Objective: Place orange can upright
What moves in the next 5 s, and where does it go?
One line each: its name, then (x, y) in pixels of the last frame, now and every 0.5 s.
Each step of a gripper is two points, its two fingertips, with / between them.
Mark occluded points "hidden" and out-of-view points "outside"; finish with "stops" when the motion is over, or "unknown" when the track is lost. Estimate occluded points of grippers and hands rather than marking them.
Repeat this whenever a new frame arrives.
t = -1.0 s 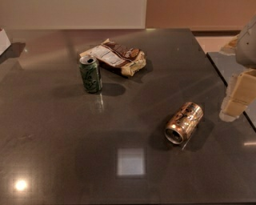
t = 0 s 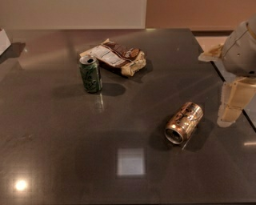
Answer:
orange can: (184, 123) (184, 123) (184, 123) (184, 123) (184, 123) (180, 120) (179, 117) (176, 104) (174, 91) (173, 89) (176, 91)
robot gripper: (199, 58)/(222, 125) (177, 74)/(215, 133) (162, 86)/(212, 139) (158, 97)/(208, 137) (155, 108)/(205, 136) (164, 115)/(191, 129) (166, 113)/(191, 126) (165, 96)/(184, 113) (164, 79)/(178, 100) (167, 77)/(176, 99) (174, 78)/(176, 100)

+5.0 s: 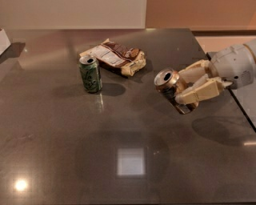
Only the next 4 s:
orange can: (176, 91) (179, 93) (179, 94) (179, 96) (180, 98) (177, 100) (174, 100) (178, 104) (182, 108)
robot gripper: (174, 78)/(176, 100) (179, 81)/(179, 101) (181, 84)/(179, 102) (182, 87)/(179, 104) (182, 90)/(179, 105) (180, 92)/(176, 107) (177, 92)/(173, 109) (180, 86)/(178, 120) (182, 80)/(182, 131)

